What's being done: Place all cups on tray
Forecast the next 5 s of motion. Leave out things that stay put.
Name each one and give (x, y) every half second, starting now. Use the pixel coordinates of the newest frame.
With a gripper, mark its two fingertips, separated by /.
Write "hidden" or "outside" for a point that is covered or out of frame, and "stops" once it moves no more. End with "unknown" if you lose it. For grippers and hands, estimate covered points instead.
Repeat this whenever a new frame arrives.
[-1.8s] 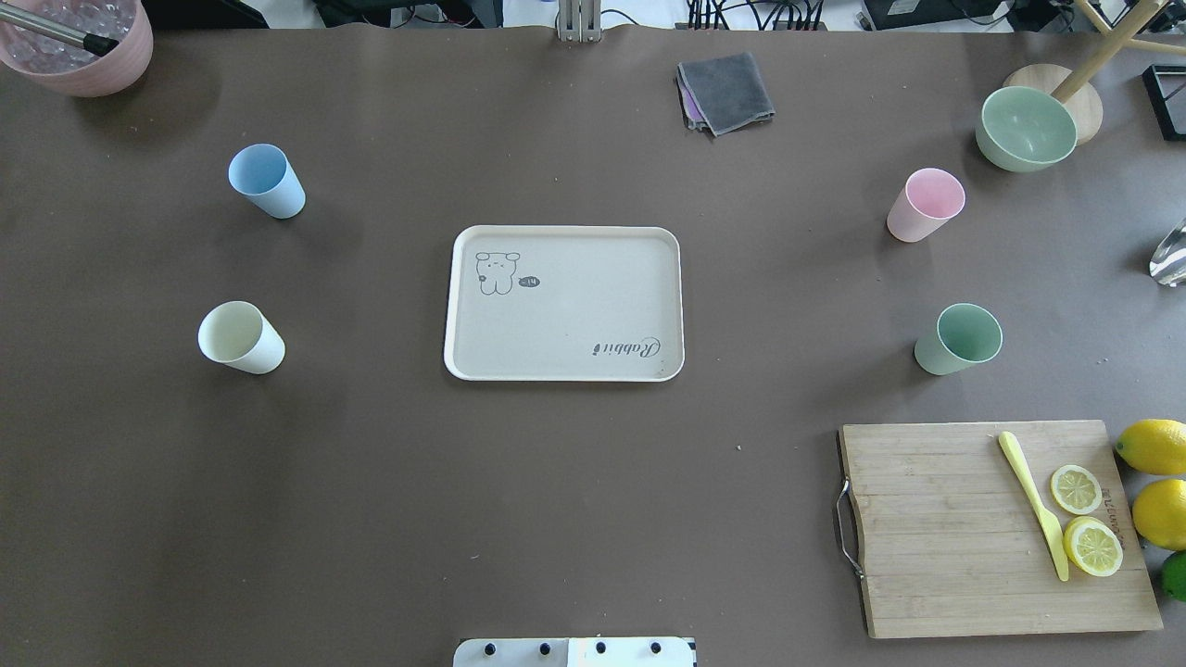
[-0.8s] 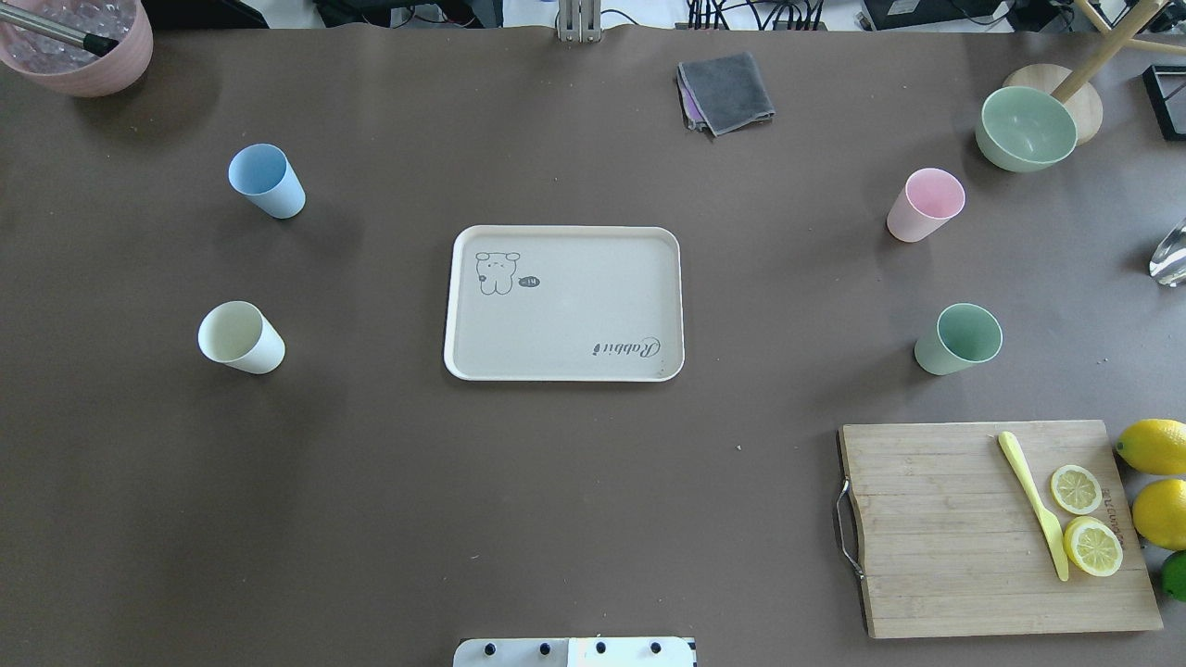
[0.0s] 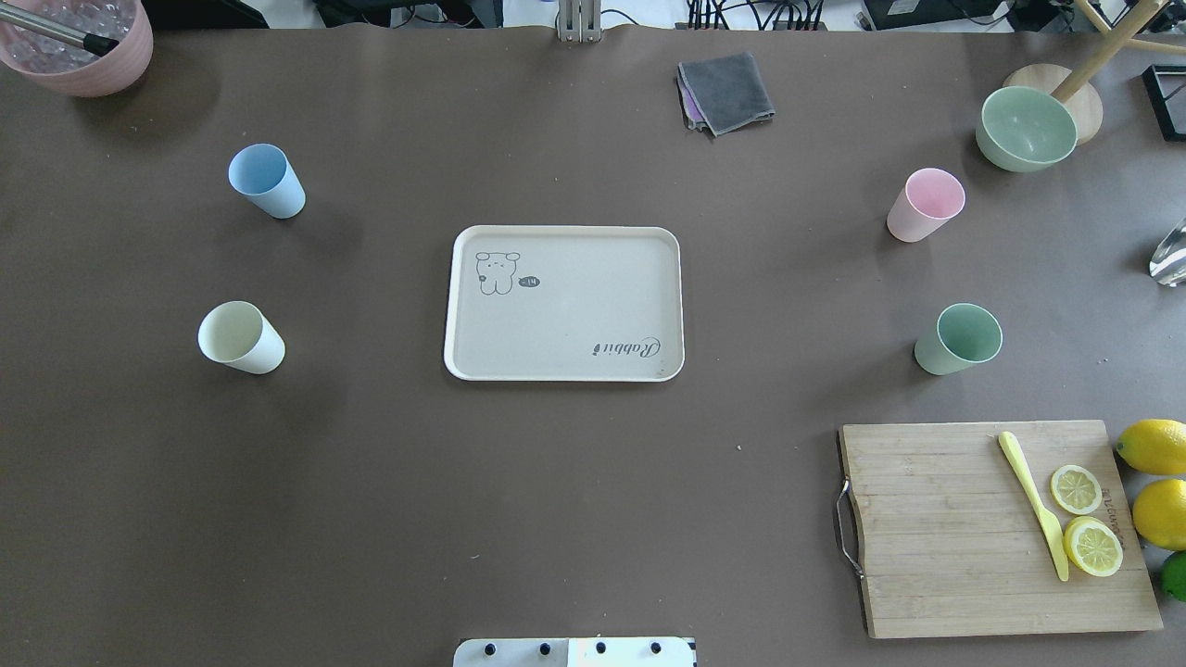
cream cup: (241, 337) (241, 337) (241, 337) (241, 337) (246, 335) (277, 320) (382, 301) (465, 316) (478, 332) stops
robot's left gripper: outside outside (58, 282)/(118, 287) (155, 316)/(215, 319) (192, 330)/(232, 333) (242, 324)/(244, 324) (360, 285)/(362, 285) (444, 318)/(446, 318) (451, 323)/(460, 323) (343, 259)/(415, 265) (145, 232)/(220, 253)
robot's right gripper: outside outside outside (1163, 225)/outside (1161, 223)/outside (1161, 222)/outside (1161, 226)/outside (1156, 226)/outside (1150, 224)/outside (1113, 194)/outside (1025, 203)/(1095, 202)

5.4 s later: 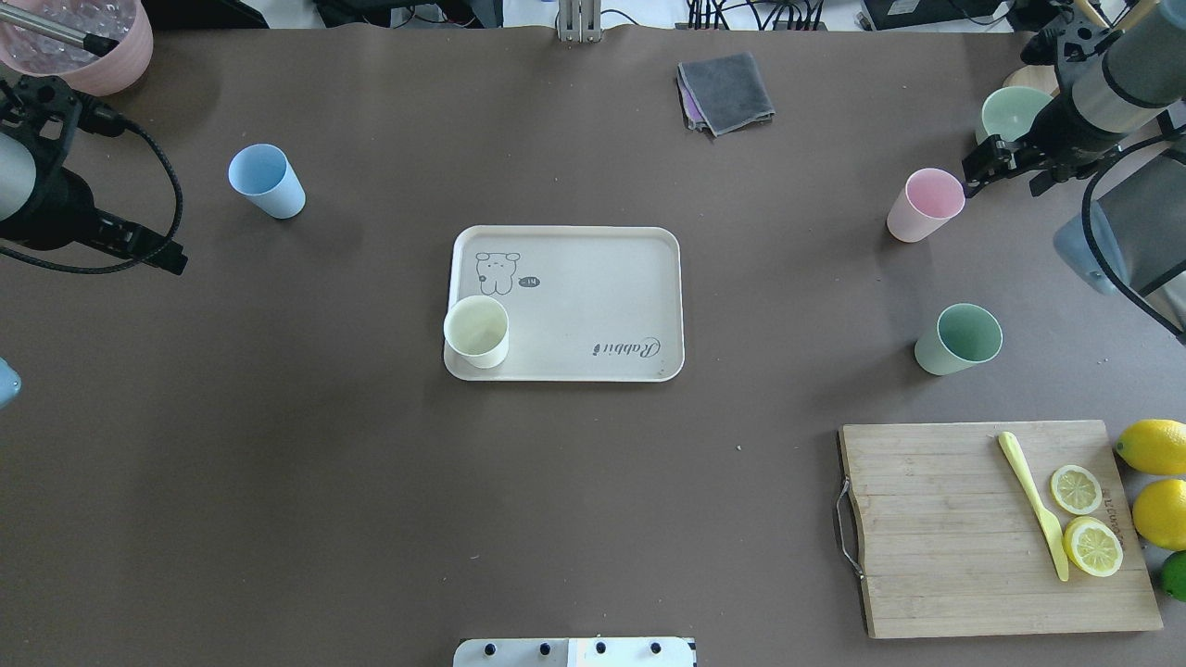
pink cup: (925, 204) (925, 204) (922, 204) (891, 189) (827, 182) (748, 207) (669, 232) (640, 240) stops
robot's left gripper: (107, 240)/(179, 264) (103, 245)/(174, 269) (104, 245)/(175, 269) (111, 244)/(180, 268) (115, 243)/(183, 266) (116, 243)/(184, 266) (118, 243)/(186, 267) (133, 215)/(200, 236) (147, 153)/(215, 165) (171, 141)/(236, 146) (210, 162)/(266, 170)
robot's right gripper: (968, 193)/(1031, 191) (937, 197)/(992, 194) (931, 218)/(958, 216) (919, 198)/(921, 199) (810, 193)/(813, 194) (680, 237)/(683, 238) (650, 247)/(668, 254) (654, 209)/(718, 231) (763, 184)/(841, 201) (915, 190)/(1001, 197) (981, 219)/(1067, 222)

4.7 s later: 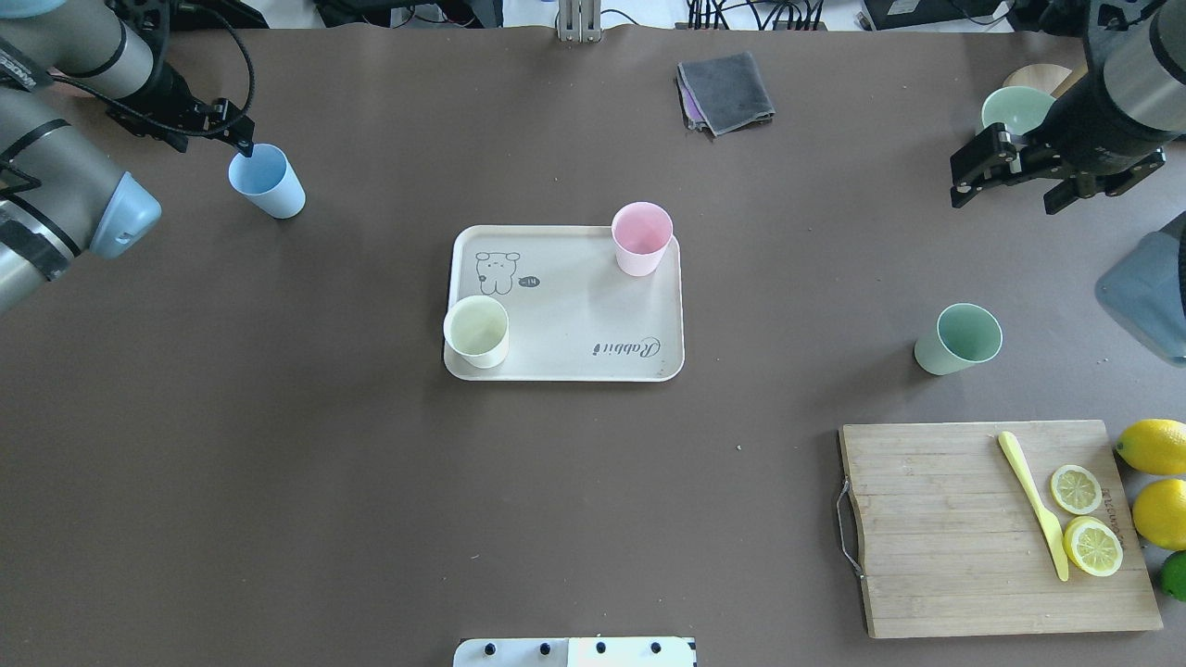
blue cup: (267, 180) (275, 171) (284, 163) (381, 202) (450, 235) (480, 252) stops
robot's left gripper: (186, 146)/(248, 152) (228, 177)/(267, 183) (257, 172)/(260, 172) (342, 190)/(344, 190) (448, 260)/(450, 260) (457, 251)/(472, 252) (394, 197)/(460, 197) (186, 161)/(257, 176) (150, 166)/(221, 183) stops
robot's right gripper: (954, 201)/(1041, 206) (993, 232)/(1079, 234) (1029, 262)/(1111, 260) (1063, 287)/(1145, 283) (1061, 288)/(1141, 284) (1054, 282)/(1133, 279) (1049, 281)/(1128, 277) (979, 293)/(1053, 293) (943, 316)/(1005, 316) (946, 313)/(1005, 313) (973, 328)/(1033, 328)

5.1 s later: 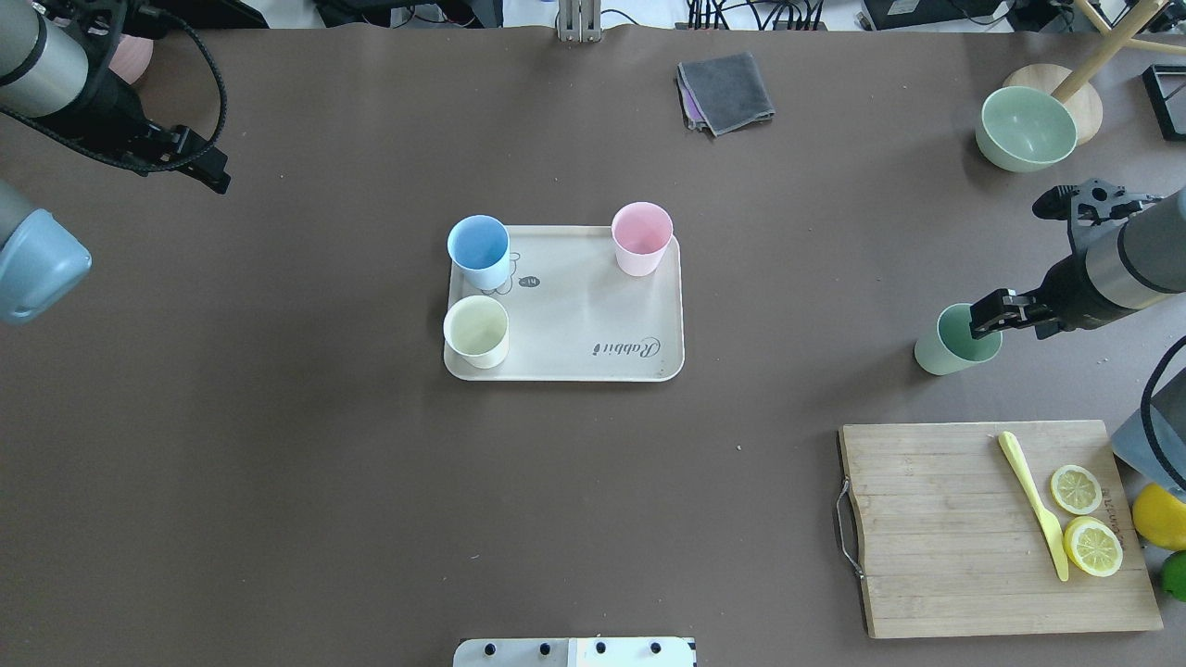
green cup: (958, 339) (958, 339) (925, 329) (816, 289) (666, 307) (630, 317) stops
robot's left gripper: (150, 168)/(222, 186) (149, 169)/(221, 186) (150, 171)/(222, 188) (153, 173)/(224, 190) (154, 173)/(226, 190) (154, 173)/(226, 190) (142, 169)/(214, 186) outside/(31, 179) outside outside outside
robot's right gripper: (974, 331)/(1033, 331) (971, 347)/(1009, 346) (957, 339)/(960, 339) (839, 294)/(843, 294) (687, 316)/(690, 317) (646, 314)/(663, 319) (665, 255)/(733, 275) (940, 189)/(1021, 189) outside outside outside

